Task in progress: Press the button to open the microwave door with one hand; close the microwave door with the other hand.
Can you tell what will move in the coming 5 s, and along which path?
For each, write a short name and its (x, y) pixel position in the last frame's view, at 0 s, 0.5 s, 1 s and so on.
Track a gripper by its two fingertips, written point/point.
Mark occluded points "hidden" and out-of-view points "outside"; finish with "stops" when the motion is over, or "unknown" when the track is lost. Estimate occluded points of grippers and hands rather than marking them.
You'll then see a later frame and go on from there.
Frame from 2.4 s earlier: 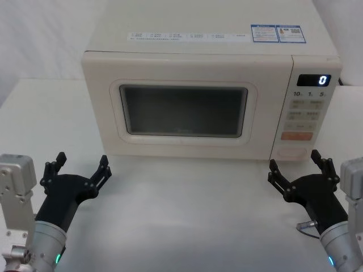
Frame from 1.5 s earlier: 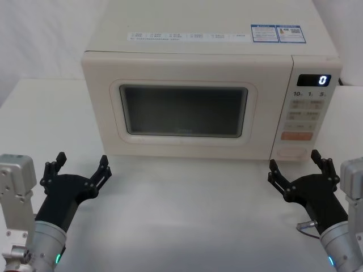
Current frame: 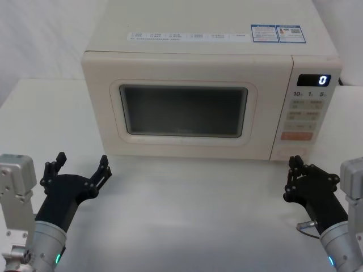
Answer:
cream microwave door: (187, 106) (187, 106) (187, 106) (187, 106) (187, 106) (187, 106) (187, 106) (184, 110) (168, 131) (153, 153) (128, 167)
right gripper: (292, 158)/(297, 156) (292, 159)/(296, 158) (290, 161)/(295, 160) (289, 158)/(293, 157) (288, 155)/(293, 154) (290, 154)/(294, 153) (293, 153)/(298, 152) (291, 150)/(296, 149) (287, 149)/(292, 148) (283, 148)/(288, 147) (284, 148)/(289, 148)

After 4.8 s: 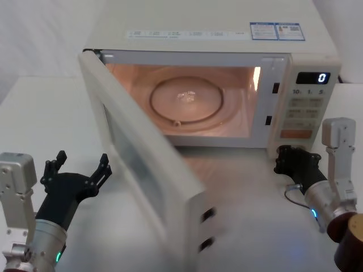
cream microwave door: (144, 165) (113, 168) (117, 168) stops
left gripper: (62, 152)/(104, 155) (62, 153)/(104, 156) (62, 154)/(104, 157) (62, 154)/(104, 157) (62, 154)/(104, 157) (62, 154)/(104, 156) (62, 154)/(104, 156) (62, 152)/(104, 155) (62, 152)/(104, 155) (65, 152)/(103, 155) (73, 154)/(94, 156)
right gripper: (281, 147)/(285, 146) (290, 151)/(295, 150) (310, 152)/(315, 151) (353, 133)/(358, 132) (357, 130)/(360, 129) (361, 126)/(362, 125) (354, 126)/(362, 123) (348, 126)/(362, 121) stops

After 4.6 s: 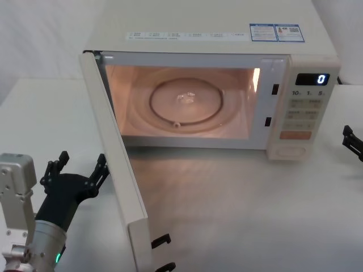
cream microwave door: (117, 168) (117, 168) (117, 168) (117, 168) (117, 168) (117, 168) (117, 168) (134, 167) (156, 159) (175, 141) (182, 129)
left gripper: (65, 152)/(102, 155) (75, 155)/(92, 156) (80, 157)/(85, 158) (77, 158)/(82, 159) (64, 158)/(69, 159) (69, 159)/(74, 162) (93, 161)/(99, 168) (121, 155)/(127, 163) (152, 143)/(157, 150) (186, 131)/(190, 137) (221, 119)/(225, 124)

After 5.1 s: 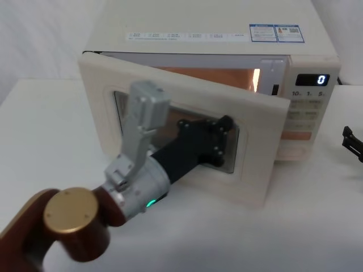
cream microwave door: (183, 126) (185, 117) (185, 113) (185, 107) stops
left gripper: (227, 117)/(232, 122) (260, 98)/(265, 103) (276, 95)/(280, 100) (272, 80)/(276, 85) (271, 77)/(276, 82) (275, 79)/(279, 83) (255, 94)/(260, 97) (197, 115)/(202, 117) (119, 124)/(124, 125) (68, 133)/(73, 134) (64, 141)/(69, 141)

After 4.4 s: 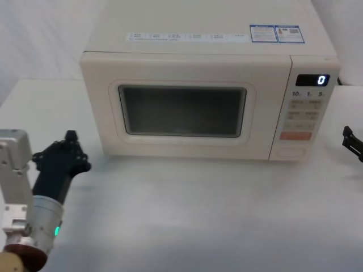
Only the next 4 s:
left gripper: (69, 131)/(74, 132) (65, 139)/(70, 140) (61, 147)/(66, 147) (58, 153)/(63, 154) (58, 153)/(63, 153) (51, 152)/(70, 151) (44, 151)/(77, 150) (40, 152)/(81, 150) (40, 152)/(81, 150)

